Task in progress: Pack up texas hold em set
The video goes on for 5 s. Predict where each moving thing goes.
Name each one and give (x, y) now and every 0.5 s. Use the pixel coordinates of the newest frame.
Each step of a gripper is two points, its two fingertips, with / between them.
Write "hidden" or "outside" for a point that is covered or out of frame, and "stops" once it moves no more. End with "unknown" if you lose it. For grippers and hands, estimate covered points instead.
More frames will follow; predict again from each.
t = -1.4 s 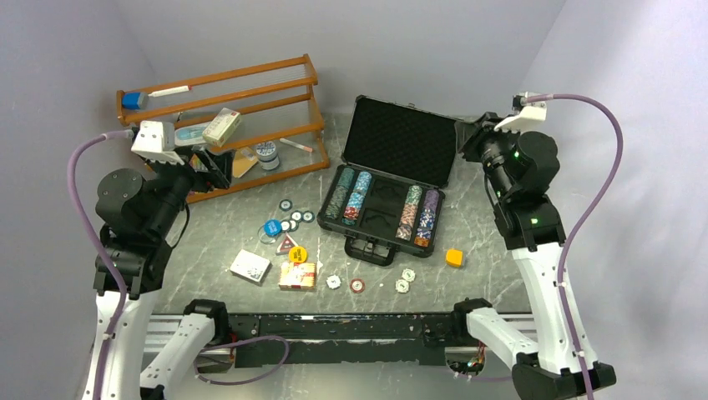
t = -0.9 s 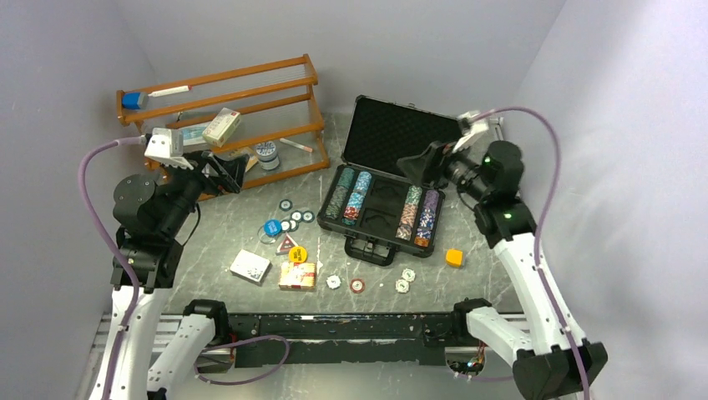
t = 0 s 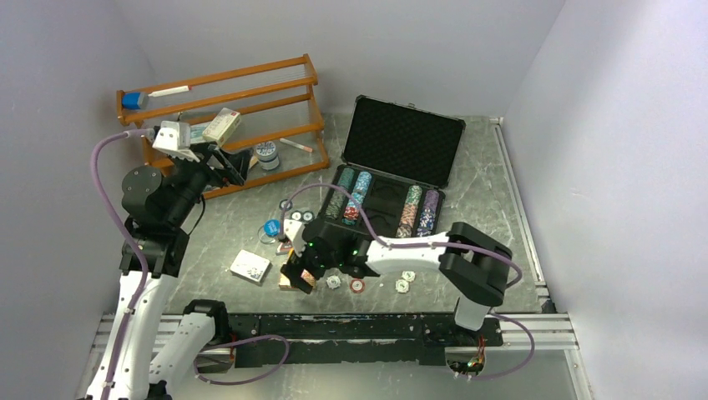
red and gold card deck: (298, 276) (299, 276) (300, 275) (317, 220) (324, 202) (325, 202) (329, 187) (361, 169) (378, 168) (388, 182) (391, 186)
robot's left gripper: (217, 144)/(251, 149) (219, 144)/(252, 151) (223, 148)/(256, 152) (265, 172)/(285, 175) (305, 204)/(316, 200) (316, 206)/(318, 205) (318, 188)/(321, 186) (354, 171)/(357, 170) (372, 166)/(375, 164) (383, 182)/(386, 181) (385, 187)/(388, 185)
robot's right gripper: (291, 283)/(305, 255) (295, 289)/(304, 265) (299, 288)/(306, 267) (314, 229)/(327, 210) (321, 214)/(334, 196) (320, 219)/(335, 197) (341, 188)/(367, 174) (395, 163)/(418, 175) (411, 171)/(431, 186) (413, 176)/(432, 191) (413, 178)/(432, 193)

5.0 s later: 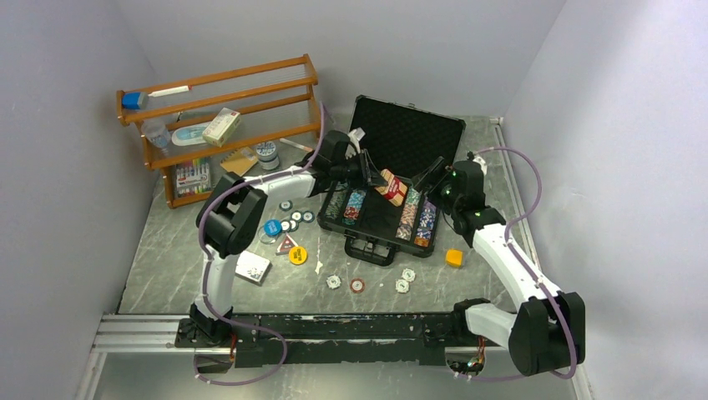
blue and white card deck: (250, 266) (250, 266) (250, 266) (250, 266) (250, 266) (250, 266) (250, 266) (250, 266) (250, 266) (250, 266) (263, 258)
robot's left gripper: (385, 187)/(388, 185) (386, 183)/(389, 182) (379, 186)/(390, 183) (374, 181)/(391, 179) (379, 182)/(385, 181) (377, 184)/(384, 183) (354, 155)/(369, 157) (242, 121)/(271, 119) (220, 137)/(253, 134) (229, 141)/(263, 139) (242, 139)/(277, 138)
robot's right gripper: (413, 179)/(432, 193) (415, 180)/(433, 194) (416, 179)/(434, 194) (418, 179)/(437, 193) (422, 179)/(441, 193) (420, 180)/(439, 191) (377, 182)/(399, 184) (292, 238)/(317, 219) (251, 274)/(269, 248) (249, 283)/(264, 258) (262, 279)/(272, 260)

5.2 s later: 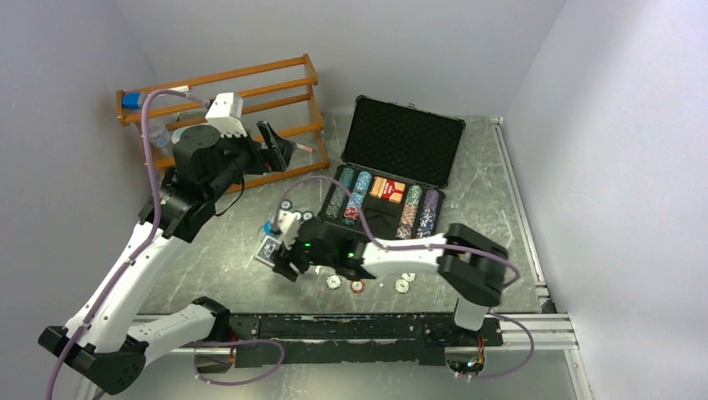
blue and white card deck: (272, 253) (311, 225) (326, 210) (325, 203) (323, 197) (363, 210) (374, 213) (384, 214) (381, 217) stops
robot's left gripper: (261, 144)/(294, 144) (293, 182)/(317, 183) (318, 210)/(329, 208) (319, 212)/(322, 211) (316, 193)/(319, 192) (360, 206)/(363, 206) (370, 204)/(374, 203) (382, 212)/(385, 211) (377, 215)/(381, 214) (372, 217)/(387, 214) (363, 215)/(377, 213)
robot's right gripper: (274, 267)/(285, 248) (319, 232)/(334, 217) (320, 228)/(334, 210) (317, 236)/(337, 209) (335, 187)/(362, 184) (384, 175)/(406, 188) (392, 176)/(414, 189) (394, 182)/(416, 195) (393, 184)/(416, 197) stops

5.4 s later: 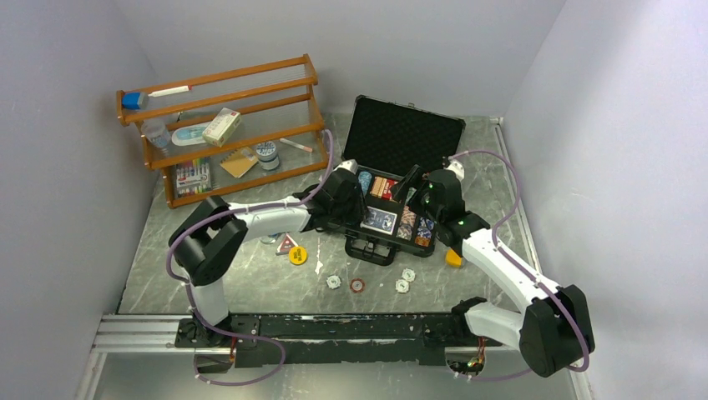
robot's left gripper: (365, 217)/(372, 216) (364, 214)/(373, 214) (307, 168)/(323, 165) (232, 179)/(261, 170) (196, 195)/(228, 182) (197, 198)/(229, 184) (195, 198)/(228, 184) (195, 199)/(228, 184) (203, 196)/(239, 184) stops
robot's right gripper: (393, 187)/(415, 200) (386, 190)/(409, 200) (365, 199)/(389, 201) (296, 229)/(323, 217) (275, 258)/(300, 239) (273, 255)/(294, 237) (273, 252)/(290, 238) (267, 220)/(285, 209) (345, 171)/(365, 171) (375, 177)/(395, 179) (374, 185)/(396, 185)

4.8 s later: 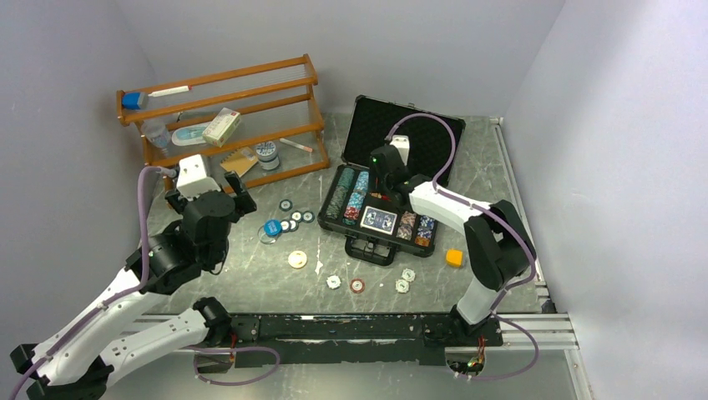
robot's left gripper: (207, 196)/(243, 184) (208, 196)/(244, 185) (206, 189)/(240, 178) (201, 179)/(236, 167) (204, 178)/(239, 166) (203, 179)/(238, 166) (201, 180)/(236, 166) (204, 180)/(239, 167) (224, 184)/(260, 175) (247, 192)/(283, 186) (249, 193)/(284, 188)
robot's right gripper: (376, 182)/(397, 183) (373, 185)/(399, 184) (328, 192)/(348, 187) (272, 238)/(288, 230) (264, 247)/(281, 238) (254, 240)/(274, 227) (255, 240)/(270, 229) (279, 241)/(294, 231) (346, 202)/(364, 202) (373, 212)/(391, 214) (367, 213)/(392, 215)

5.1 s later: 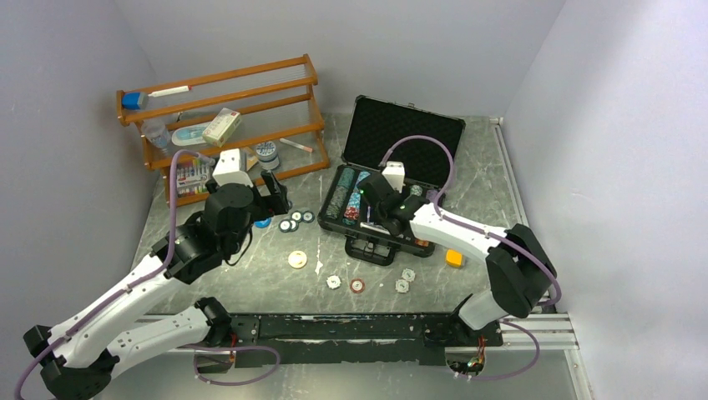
yellow round blind button: (298, 260) (298, 260) (298, 260) (298, 260) (298, 256) hidden hidden (387, 187) stops
robot's left gripper: (249, 192)/(284, 187) (239, 181)/(273, 176) (222, 182)/(257, 175) (218, 183)/(253, 177) (221, 183)/(258, 178) (224, 170)/(263, 170) (251, 179)/(288, 179) (252, 174)/(289, 173) (251, 176)/(287, 175) (254, 180)/(290, 179) (255, 221)/(284, 213)
robot's right gripper: (366, 212)/(391, 214) (307, 246)/(333, 239) (285, 262)/(309, 252) (288, 265)/(306, 257) (289, 259)/(304, 254) (313, 215)/(329, 213) (381, 184)/(397, 187) (382, 184)/(399, 186) (379, 185)/(398, 187) (380, 177)/(406, 180) (384, 196)/(408, 200)

